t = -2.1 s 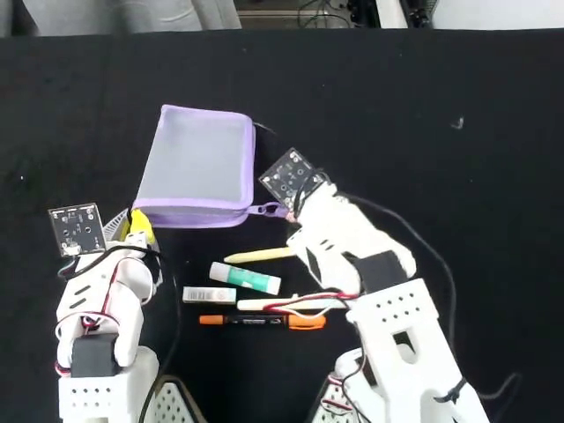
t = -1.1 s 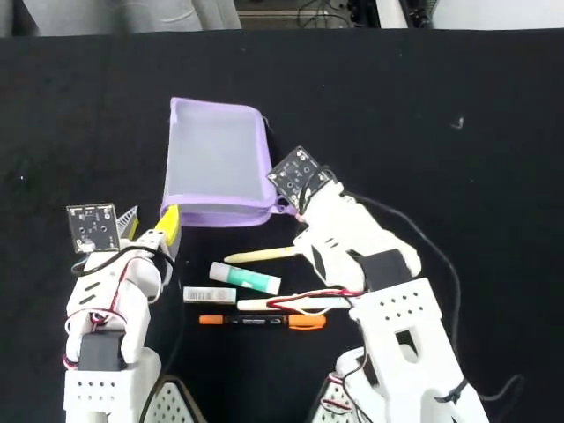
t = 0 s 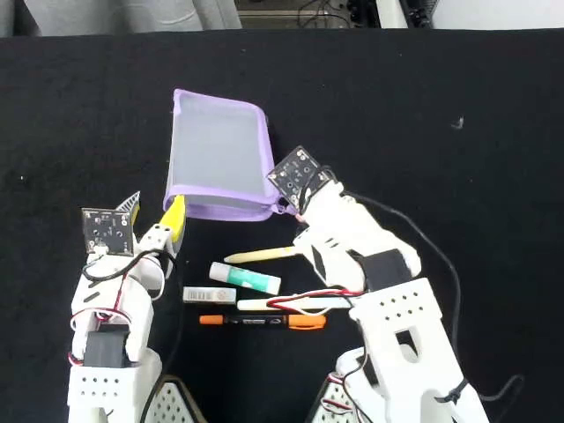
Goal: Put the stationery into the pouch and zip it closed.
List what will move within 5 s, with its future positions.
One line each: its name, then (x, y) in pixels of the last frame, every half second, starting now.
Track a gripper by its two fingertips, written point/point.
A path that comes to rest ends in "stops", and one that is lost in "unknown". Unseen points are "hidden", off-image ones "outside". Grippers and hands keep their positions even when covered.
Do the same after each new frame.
purple mesh zipper pouch: (219, 156) (220, 162) (224, 153) (229, 150) (237, 153) (234, 152) (227, 145) (171, 128) (139, 117) (145, 115) (151, 113)
yellow pen: (281, 252) (281, 252) (281, 252) (281, 252) (281, 252) (281, 252) (281, 252) (281, 252) (281, 252) (281, 252) (285, 240)
left gripper: (140, 191)/(182, 195) (144, 201)/(185, 204) (145, 186)/(187, 192) (150, 174)/(192, 181) (160, 165)/(199, 170) (176, 160)/(185, 161) (177, 155)/(185, 157) (121, 139)/(127, 143) (91, 128)/(94, 134) (98, 128)/(101, 133) (105, 127)/(109, 132)
right gripper: (294, 214)/(299, 210) (294, 214)/(299, 210) (294, 214)/(299, 210) (296, 218)/(301, 213) (301, 226)/(306, 222) (303, 234)/(309, 229) (308, 222)/(371, 179) (307, 249)/(353, 201) (304, 266)/(332, 218) (297, 271)/(308, 226) (301, 254)/(309, 221)

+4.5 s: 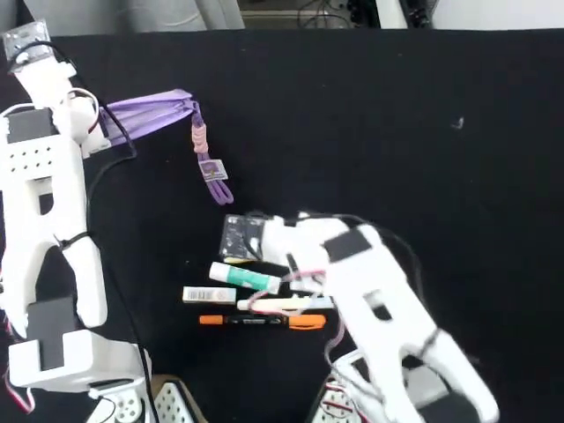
purple mesh zipper pouch: (145, 115) (151, 113) (157, 110) (163, 108) (193, 106) (174, 109) (155, 104) (150, 102) (155, 101) (174, 107) (225, 147)
yellow pen: (281, 252) (285, 240) (289, 227) (293, 215) (308, 190) (309, 188) (309, 186) (311, 182) (314, 138) (303, 104) (301, 106)
left gripper: (98, 128)/(101, 133) (105, 127)/(109, 132) (113, 127)/(116, 132) (120, 126)/(123, 131) (145, 120)/(148, 125) (122, 119)/(126, 124) (104, 116)/(108, 121) (102, 116)/(106, 121) (109, 117)/(113, 122) (129, 124)/(132, 130) (173, 153)/(175, 159)
right gripper: (297, 271)/(308, 226) (301, 254)/(309, 221) (305, 237)/(310, 216) (308, 219)/(311, 211) (329, 199)/(333, 191) (321, 195)/(325, 187) (316, 192)/(320, 184) (317, 188)/(322, 180) (318, 150)/(326, 145) (304, 118)/(314, 112) (297, 120)/(313, 112)

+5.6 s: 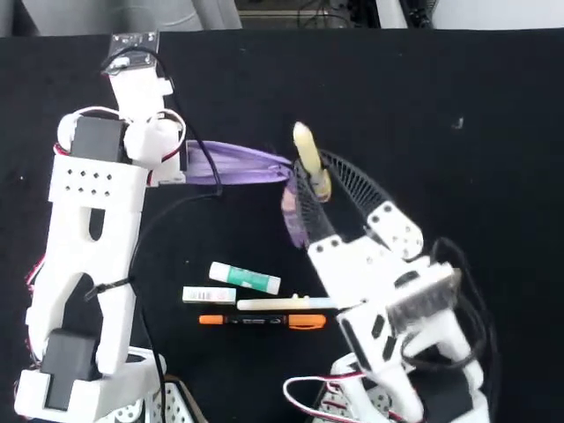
purple mesh zipper pouch: (236, 164) (233, 165) (233, 164) (233, 163) (235, 161) (236, 157) (237, 155) (219, 150) (207, 144) (195, 141) (162, 135)
yellow pen: (312, 161) (291, 179) (272, 189) (254, 199) (244, 186) (240, 157) (241, 147) (207, 157) (191, 154) (179, 151) (154, 146)
left gripper: (181, 164)/(183, 170) (179, 165)/(182, 171) (179, 163)/(182, 169) (180, 162)/(182, 168) (180, 161)/(183, 167) (182, 161)/(184, 167) (183, 161)/(186, 167) (163, 156)/(166, 162) (151, 151)/(155, 157) (141, 147)/(144, 153) (113, 146)/(116, 151)
right gripper: (295, 162)/(317, 150) (277, 175)/(304, 168) (259, 185)/(281, 175) (241, 194)/(258, 181) (231, 182)/(247, 169) (227, 155)/(244, 144) (226, 135)/(269, 110) (239, 114)/(296, 81) (252, 142)/(302, 105) (247, 238)/(288, 192) (225, 321)/(249, 272)

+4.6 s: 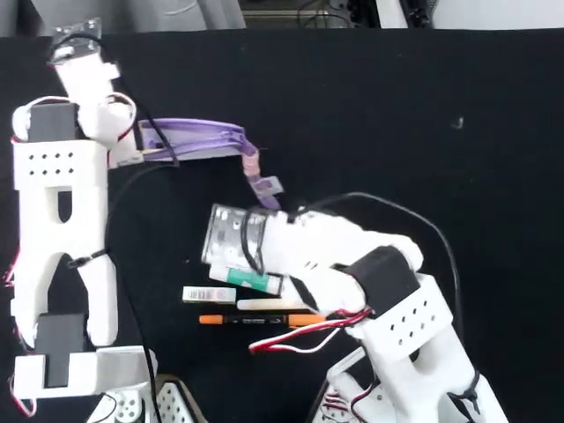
purple mesh zipper pouch: (192, 140) (155, 134) (155, 134) (155, 134) (155, 134) (155, 134) (155, 134) (162, 135) (198, 138) (224, 128) (233, 126)
yellow pen: (176, 150) (148, 145) (148, 145) (148, 145) (148, 145) (148, 145) (148, 145) (155, 145) (189, 147) hidden hidden
orange and black marker: (263, 321) hidden (263, 321) (261, 321) (265, 321) (281, 306) (311, 254) (336, 175) (319, 105) (324, 46) (272, 68)
white pastel pen: (300, 303) (300, 303) (300, 303) (298, 305) (298, 306) (307, 302) (320, 278) (322, 249) stops
left gripper: (138, 146)/(142, 152) (107, 145)/(110, 151) (107, 145)/(110, 151) (107, 145)/(110, 151) (107, 145)/(110, 151) (107, 145)/(110, 151) (107, 145)/(110, 151) (113, 145)/(116, 150) (144, 143)/(148, 148) (174, 121)/(176, 126) (184, 118)/(187, 123)
right gripper: (245, 260)/(284, 211) (220, 337)/(240, 287) (214, 336)/(228, 288) (224, 333)/(233, 298) (234, 327)/(239, 312) (251, 308)/(255, 299) (282, 247)/(288, 239) (309, 157)/(318, 150) (295, 75)/(307, 69) (321, 29)/(344, 21) (269, 65)/(294, 61)

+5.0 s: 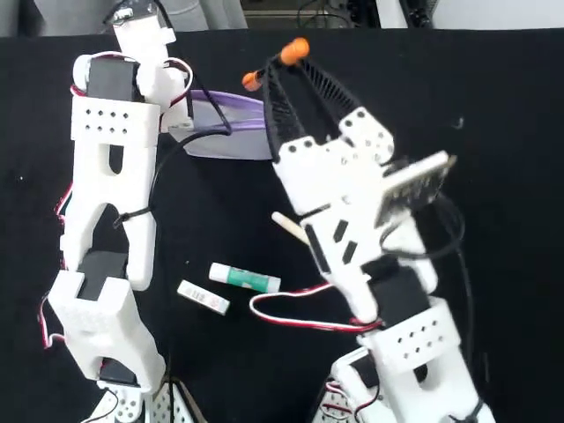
purple mesh zipper pouch: (233, 126) (233, 126) (235, 126) (217, 121) (197, 115) (170, 110) (168, 110) (171, 110) (191, 111) (222, 115) (262, 124)
orange and black marker: (274, 65) (248, 101) (228, 121) hidden hidden hidden hidden hidden (201, 111) (222, 115) (260, 123)
white pastel pen: (322, 249) hidden hidden hidden hidden hidden hidden hidden hidden hidden (397, 60)
left gripper: (184, 118)/(187, 123) (184, 118)/(187, 123) (183, 118)/(186, 123) (165, 116)/(168, 122) (145, 114)/(149, 119) (121, 111)/(124, 116) (119, 110)/(123, 115) (122, 110)/(125, 115) (141, 110)/(145, 115) (171, 113)/(174, 118) (210, 120)/(212, 126)
right gripper: (271, 63)/(296, 58) (245, 99)/(266, 95) (219, 123)/(242, 111) (242, 157)/(279, 128) (269, 192)/(320, 145) (273, 236)/(317, 198) (285, 246)/(315, 219) (304, 232)/(311, 224) (324, 179)/(333, 172) (351, 119)/(366, 113) (384, 51)/(410, 47)

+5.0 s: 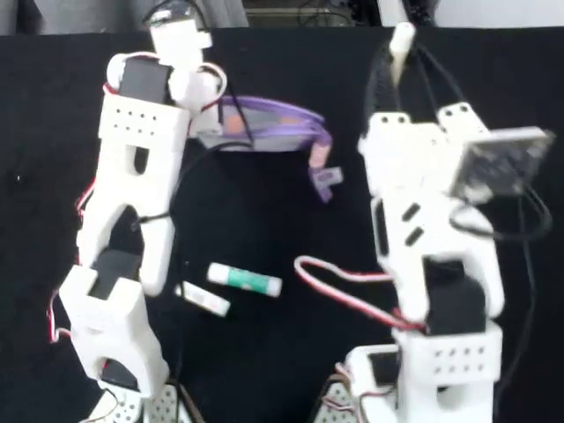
purple mesh zipper pouch: (264, 124) (270, 126) (270, 126) (268, 123) (266, 120) (235, 102) (191, 107) (85, 96) (50, 98) (35, 100) (27, 100)
orange and black marker: (263, 123) (268, 129) (269, 131) (267, 127) (264, 121) (238, 103) (215, 108) hidden hidden hidden hidden
white pastel pen: (397, 60) (349, 109) (320, 106) (299, 107) (277, 114) (249, 108) hidden hidden hidden hidden hidden
left gripper: (212, 121)/(214, 126) (220, 125)/(221, 130) (221, 125)/(223, 131) (218, 121)/(220, 127) (215, 116)/(216, 122) (185, 99)/(187, 104) (142, 102)/(145, 107) (41, 103)/(45, 108) (13, 107)/(17, 112) outside outside
right gripper: (386, 47)/(413, 42) (355, 88)/(385, 83) (330, 83)/(359, 80) (313, 85)/(351, 77) (297, 91)/(349, 77) (331, 97)/(397, 82) (340, 130)/(407, 112) (247, 202)/(295, 161) (168, 269)/(200, 224) (181, 298)/(200, 253) (193, 306)/(207, 274)

